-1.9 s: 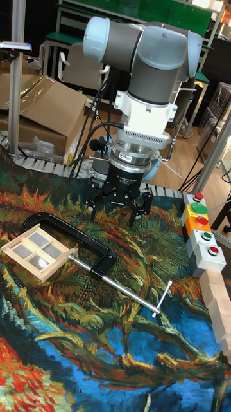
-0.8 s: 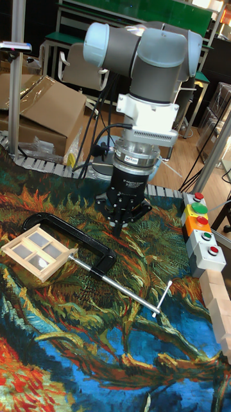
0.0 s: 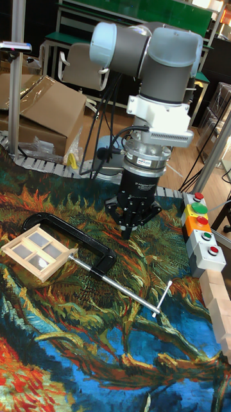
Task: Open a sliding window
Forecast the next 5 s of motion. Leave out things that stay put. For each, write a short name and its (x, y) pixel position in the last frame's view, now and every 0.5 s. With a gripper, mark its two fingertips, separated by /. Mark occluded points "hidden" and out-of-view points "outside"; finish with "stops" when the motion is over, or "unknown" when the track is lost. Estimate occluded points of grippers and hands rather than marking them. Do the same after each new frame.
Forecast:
black two-finger gripper: (124, 239)/(127, 239) (118, 236)/(122, 237) (112, 234)/(116, 234) (102, 230)/(105, 231) (90, 227)/(93, 227) (79, 226)/(82, 226) (63, 230)/(67, 230) (55, 231)/(58, 231) (48, 231)/(51, 231) (45, 234)/(48, 234) (46, 238)/(49, 239)

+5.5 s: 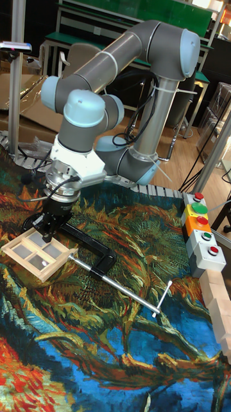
black two-finger gripper: (45, 241)/(48, 242) (44, 240)/(47, 241) (43, 240)/(46, 241) (41, 241)/(44, 242) (39, 242)/(42, 243) stops

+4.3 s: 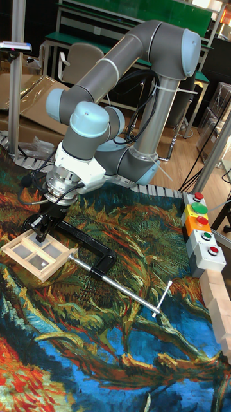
black two-finger gripper: (38, 240)/(41, 241) (39, 241)/(42, 242) (39, 241)/(42, 243) (40, 242)/(42, 243) (40, 243)/(43, 244) (41, 243)/(44, 244) (43, 244)/(46, 245) (48, 247)/(51, 248) (52, 249)/(55, 250) (48, 247)/(51, 248) (44, 244)/(47, 245)

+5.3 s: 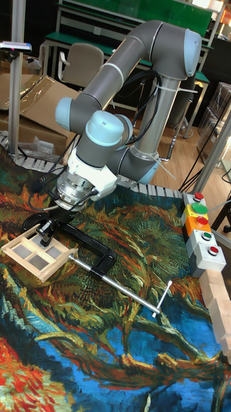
small wooden sliding window: (39, 252) (39, 255) (38, 256) (38, 256) (38, 256) (38, 256) (38, 256) (39, 257) (43, 260) stops
black C-clamp: (92, 257) (91, 258) (91, 258) (91, 258) (91, 258) (91, 258) (91, 258) (92, 258) (96, 258) stops
black two-finger gripper: (43, 245)/(45, 246) (46, 247)/(49, 248) (48, 248)/(51, 249) (46, 247)/(49, 249) (43, 247)/(46, 248) (43, 247)/(46, 248) (47, 250)/(50, 251) (51, 252)/(54, 253) (56, 252)/(59, 253) (54, 248)/(57, 249) (55, 247)/(58, 248)

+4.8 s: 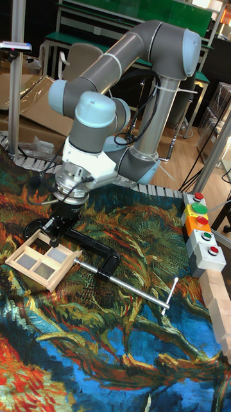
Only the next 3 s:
black two-finger gripper: (52, 245)/(55, 247) (59, 250)/(61, 251) (65, 254)/(68, 255) (72, 259)/(75, 260) (91, 262)/(94, 263) (110, 264)/(113, 265) (121, 266)/(124, 267)

